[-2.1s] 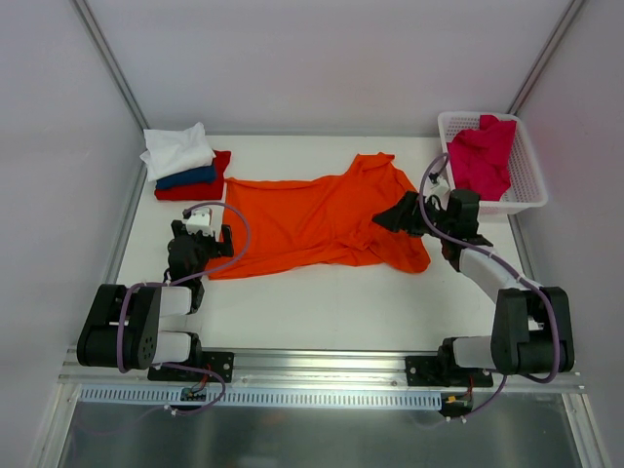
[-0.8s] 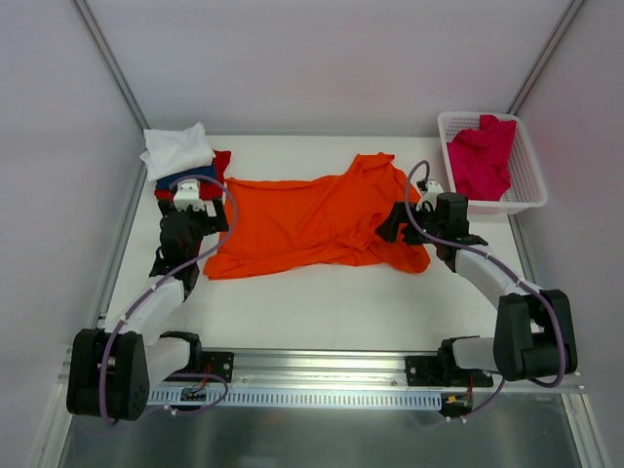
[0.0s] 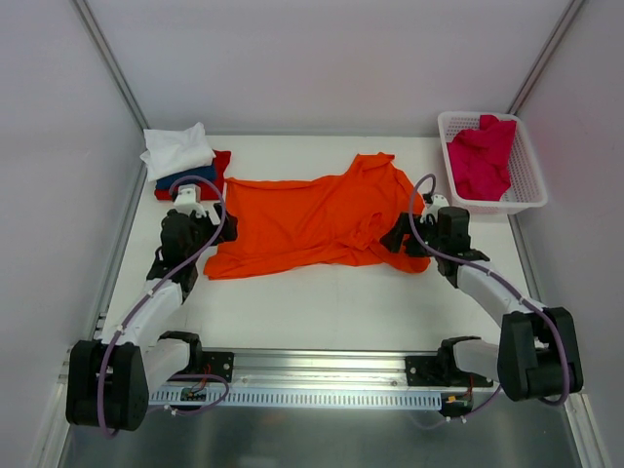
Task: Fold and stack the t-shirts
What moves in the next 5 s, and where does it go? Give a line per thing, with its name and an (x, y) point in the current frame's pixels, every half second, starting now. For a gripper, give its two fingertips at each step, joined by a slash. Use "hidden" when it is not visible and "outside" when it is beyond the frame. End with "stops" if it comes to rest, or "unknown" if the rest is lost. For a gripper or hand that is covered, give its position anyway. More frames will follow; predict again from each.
robot's left gripper: (204, 221)/(235, 218) (198, 224)/(227, 218) (198, 226)/(228, 220) (193, 229)/(222, 222) (193, 229)/(222, 221) (194, 231)/(223, 223) (196, 237)/(224, 229) (204, 243)/(229, 235) stops
robot's right gripper: (381, 240)/(403, 242) (373, 241)/(391, 243) (373, 240)/(391, 242) (366, 239)/(383, 241) (356, 227)/(373, 226) (355, 230)/(373, 229) (356, 235)/(371, 234) (357, 236)/(368, 236) (361, 235)/(363, 235) stops

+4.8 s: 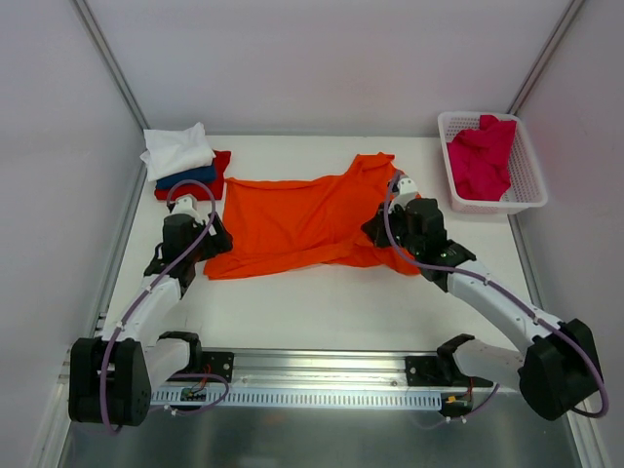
robot's left gripper: (204, 244)/(230, 236) (207, 252)/(227, 244) (211, 259)/(226, 252) (213, 263)/(228, 256) (201, 261)/(216, 253) (204, 270)/(216, 263) (203, 273)/(218, 265) (208, 275)/(218, 270) (214, 271)/(215, 271) (210, 256)/(211, 255) (209, 247)/(209, 246)
robot's right gripper: (363, 226)/(363, 226) (364, 239)/(364, 239) (368, 242)/(368, 242) (369, 242)/(369, 242) (367, 243)/(367, 243) (367, 242)/(367, 242) (367, 240)/(367, 240) (368, 238)/(368, 238) (367, 240)/(367, 240) (370, 239)/(370, 239) (378, 237)/(378, 237)

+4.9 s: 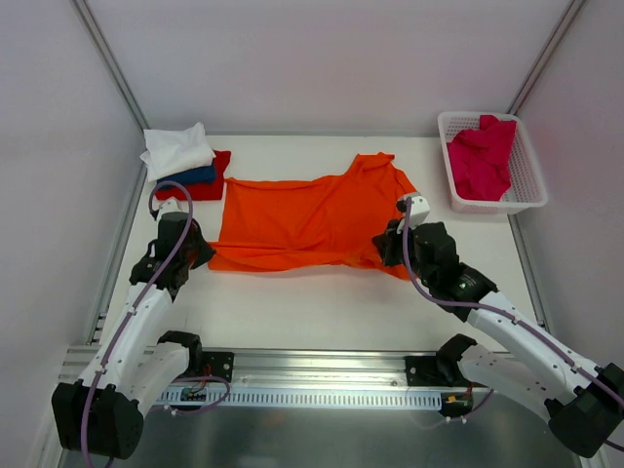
robot's left gripper: (209, 248)/(209, 248) (212, 242)/(212, 242) (214, 227)/(214, 226) (219, 222)/(219, 222) (222, 219)/(223, 219) (221, 221)/(228, 218) (214, 217)/(234, 210) (219, 185)/(239, 178) (227, 181)/(245, 175) (229, 182)/(243, 177) (224, 171)/(240, 167)
robot's right gripper: (375, 238)/(375, 238) (382, 226)/(382, 226) (388, 219)/(388, 219) (389, 209)/(389, 209) (383, 206)/(383, 206) (379, 207)/(381, 207) (377, 202)/(386, 200) (380, 168)/(391, 168) (383, 174)/(393, 175) (385, 172)/(395, 173) (387, 168)/(396, 169)

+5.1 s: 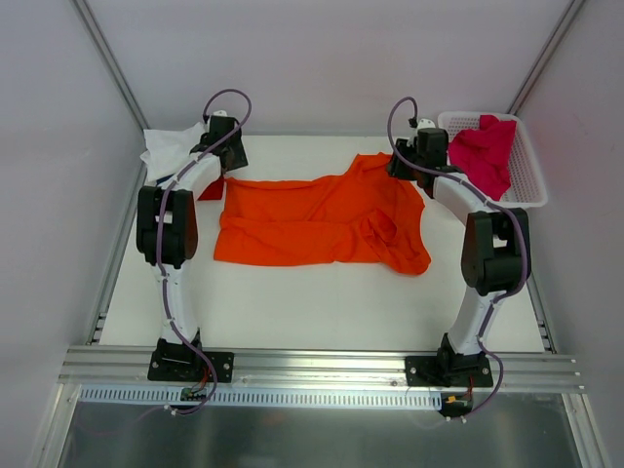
robot's left gripper: (223, 167)/(240, 163) (221, 176)/(237, 173) (221, 181)/(235, 179) (224, 182)/(238, 180) (234, 184)/(237, 184) stops
robot's right gripper: (388, 168)/(397, 169) (392, 169)/(401, 170) (393, 173)/(401, 174) (392, 174)/(400, 175) (392, 174)/(400, 176) (393, 161)/(401, 163) (391, 161)/(399, 164) (390, 161)/(399, 165) (387, 154)/(393, 159) (388, 156)/(388, 156) (389, 163)/(389, 163)

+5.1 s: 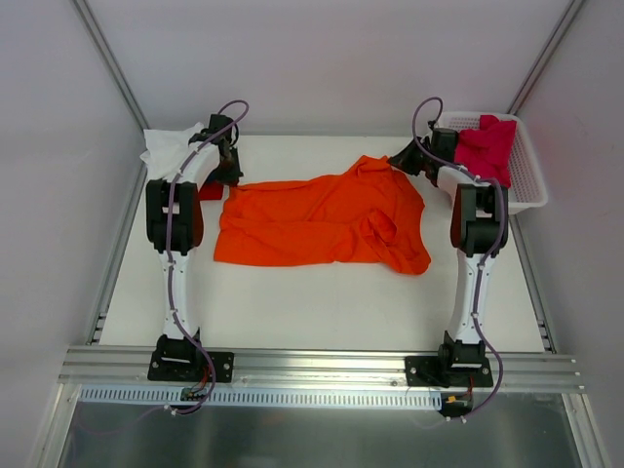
orange t-shirt: (325, 219) (325, 219) (326, 222) (327, 227) (327, 234) (327, 238) stops
robot's left gripper: (236, 185)/(237, 185) (236, 181)/(236, 181) (232, 186)/(233, 186) (227, 198)/(228, 198) (226, 211)/(227, 211) (226, 224)/(227, 224) (224, 239)/(225, 239) (223, 242)/(224, 242) (224, 247)/(225, 247) (226, 251)/(226, 251) (226, 252)/(228, 251)
robot's right gripper: (390, 162)/(390, 162) (393, 157)/(393, 157) (395, 161)/(395, 161) (404, 175)/(404, 175) (413, 195)/(413, 195) (414, 220)/(414, 220) (419, 235)/(419, 235) (424, 245)/(424, 245) (426, 254)/(426, 254) (423, 255)/(423, 255) (418, 247)/(418, 247)

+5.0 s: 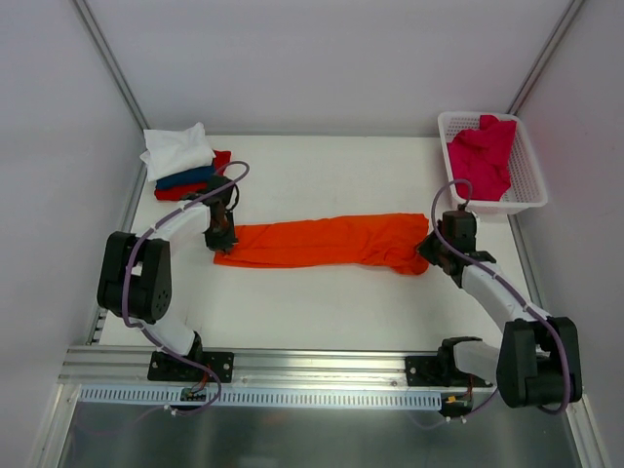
orange t-shirt: (327, 243) (327, 243) (327, 243) (327, 243) (327, 243) (327, 243) (327, 243) (325, 241) (321, 235) (321, 228) (314, 219)
robot's left gripper: (226, 252)/(228, 251) (211, 250)/(240, 247) (211, 236)/(240, 231) (224, 239)/(252, 236) (233, 236)/(261, 231) (237, 246)/(264, 240) (238, 246)/(265, 240) (239, 251)/(266, 245) (242, 252)/(268, 246) (255, 258)/(282, 255) (266, 265)/(293, 262)
robot's right gripper: (418, 247)/(418, 247) (411, 235)/(423, 244) (401, 214)/(414, 220) (371, 226)/(384, 231) (367, 230)/(385, 230) (380, 244)/(398, 240) (375, 256)/(392, 252) (370, 254)/(387, 251) (365, 245)/(382, 243) (365, 232)/(381, 229) (352, 211)/(367, 205)

